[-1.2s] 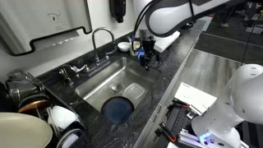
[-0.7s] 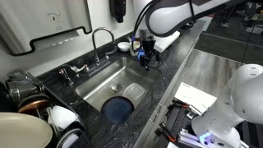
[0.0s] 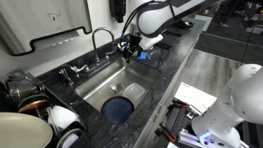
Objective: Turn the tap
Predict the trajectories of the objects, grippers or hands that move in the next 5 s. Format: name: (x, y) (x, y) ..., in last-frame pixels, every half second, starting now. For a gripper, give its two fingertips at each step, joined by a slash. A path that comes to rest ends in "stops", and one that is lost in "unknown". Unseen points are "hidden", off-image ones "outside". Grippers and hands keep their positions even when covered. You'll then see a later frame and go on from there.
gripper: (138, 56)/(128, 62) (127, 44)/(121, 50) (116, 36)/(111, 43) (113, 28)/(108, 35) (114, 39)/(110, 45) (116, 42)/(112, 47) (116, 32)/(111, 38) (116, 27)/(111, 34) (116, 28)/(111, 34) (112, 31)/(110, 37) (111, 35)/(109, 41)

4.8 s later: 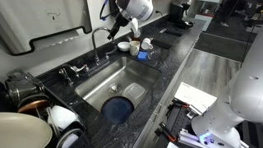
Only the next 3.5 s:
gripper: (111, 32)/(109, 39) (110, 37)/(109, 43) (109, 39)/(108, 44) (102, 43)/(103, 48) (100, 42)/(101, 48) (101, 34)/(100, 42) (109, 31)/(111, 39) (123, 14)/(126, 21)

